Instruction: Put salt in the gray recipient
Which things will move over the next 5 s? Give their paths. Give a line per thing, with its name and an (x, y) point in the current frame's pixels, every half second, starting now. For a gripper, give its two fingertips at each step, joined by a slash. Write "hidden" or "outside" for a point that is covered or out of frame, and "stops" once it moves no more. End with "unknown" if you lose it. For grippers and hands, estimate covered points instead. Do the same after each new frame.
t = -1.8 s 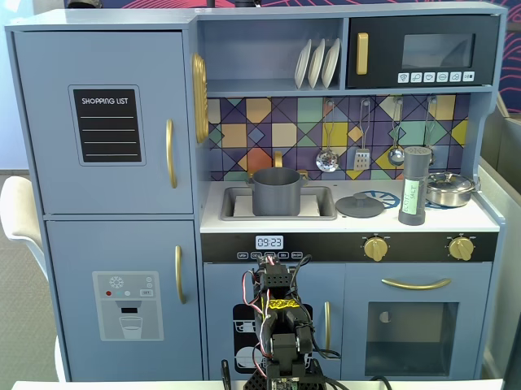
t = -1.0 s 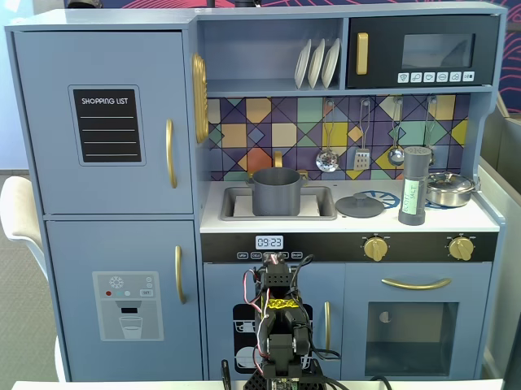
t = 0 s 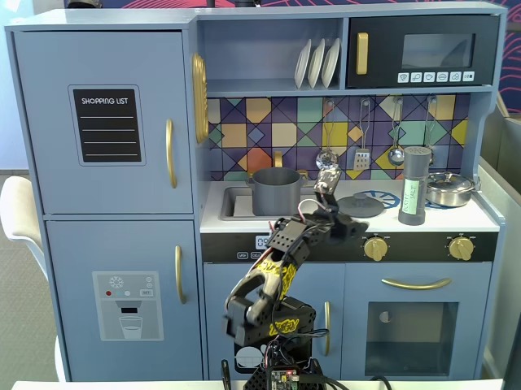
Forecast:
gray salt shaker: (414, 186) (414, 186) (414, 186) (414, 186) (414, 186) (414, 186) (413, 185) (391, 153) (311, 132) (278, 129) (259, 128)
black robot gripper: (369, 225)/(339, 214) (392, 207)/(360, 198) (414, 191)/(381, 185) (427, 188)/(397, 183) (432, 187)/(404, 181) (437, 182)/(407, 177) (433, 177)/(405, 174) (406, 152)/(382, 145) (318, 121)/(314, 140) (286, 117)/(277, 139) (273, 118)/(252, 136)

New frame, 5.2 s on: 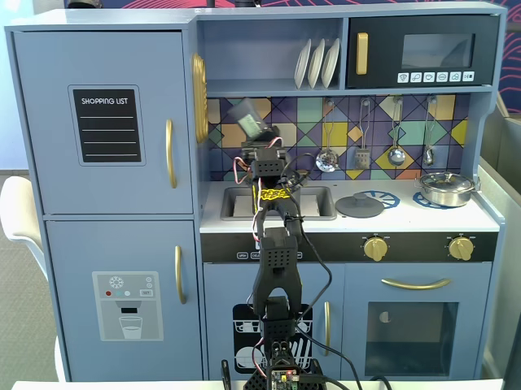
gray salt shaker: (260, 135) (247, 124) (264, 149) (252, 133) (256, 138) (260, 124) (379, 135) (403, 152) (408, 165) (414, 178) (417, 186)
black robot gripper: (275, 126)/(252, 142) (264, 115)/(239, 131) (280, 141)/(256, 157) (266, 126)/(243, 141) (273, 128)/(247, 145) (270, 106)/(259, 134) (394, 133)/(371, 127) (422, 144)/(393, 144) (428, 157)/(399, 156) (433, 171)/(404, 169) (437, 181)/(408, 177)

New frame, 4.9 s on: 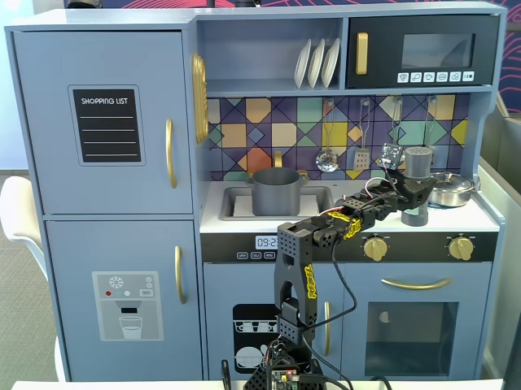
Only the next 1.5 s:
black robot gripper: (436, 179)/(408, 176) (437, 188)/(409, 182) (431, 203)/(401, 192) (329, 239)/(303, 232)

